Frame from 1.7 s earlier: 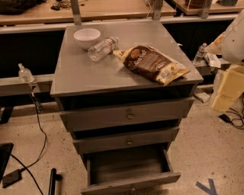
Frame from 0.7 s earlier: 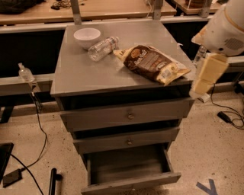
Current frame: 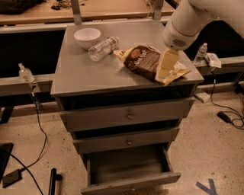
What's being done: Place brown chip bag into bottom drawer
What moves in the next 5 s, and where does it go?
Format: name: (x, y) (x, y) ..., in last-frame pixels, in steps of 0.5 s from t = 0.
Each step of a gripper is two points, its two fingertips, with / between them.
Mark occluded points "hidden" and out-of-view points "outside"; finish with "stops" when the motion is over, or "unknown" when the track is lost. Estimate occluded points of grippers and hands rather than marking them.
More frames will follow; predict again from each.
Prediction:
brown chip bag: (151, 64) (152, 64) (152, 64) (152, 63) (152, 66) (153, 71) (154, 73) (157, 85) (161, 118) (163, 141) (164, 145)
robot gripper: (159, 80)/(164, 36) (154, 81)/(159, 48) (153, 78)/(157, 57) (154, 74)/(156, 64) (158, 69)/(158, 63) (164, 65)/(161, 60) (169, 66)/(166, 60) (173, 78)/(171, 72) (177, 112)/(174, 106) (178, 136)/(175, 131) (178, 141)/(175, 136)

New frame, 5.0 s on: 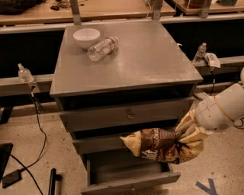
brown chip bag: (164, 145) (150, 141) (139, 143) (134, 146) (135, 147) (138, 155) (141, 163) (141, 168) (141, 170) (142, 167) (142, 163)
robot gripper: (178, 141)/(175, 136) (165, 137)/(162, 133) (154, 139)/(151, 134) (148, 142)/(145, 138) (149, 143)/(146, 139) (151, 152)/(149, 148) (154, 161)/(152, 157) (154, 166)/(152, 162) (152, 167)/(150, 163) (152, 163)/(151, 160) (152, 159)/(151, 156)

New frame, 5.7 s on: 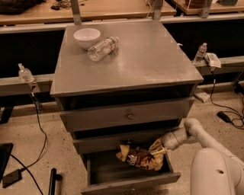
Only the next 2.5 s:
brown chip bag: (141, 157) (141, 161) (142, 166) (142, 167) (144, 163) (145, 160)
robot gripper: (151, 154)/(149, 151) (151, 157)/(147, 150) (151, 160)/(146, 149) (154, 163)/(145, 147) (161, 169)/(148, 143) (165, 173)/(149, 141)

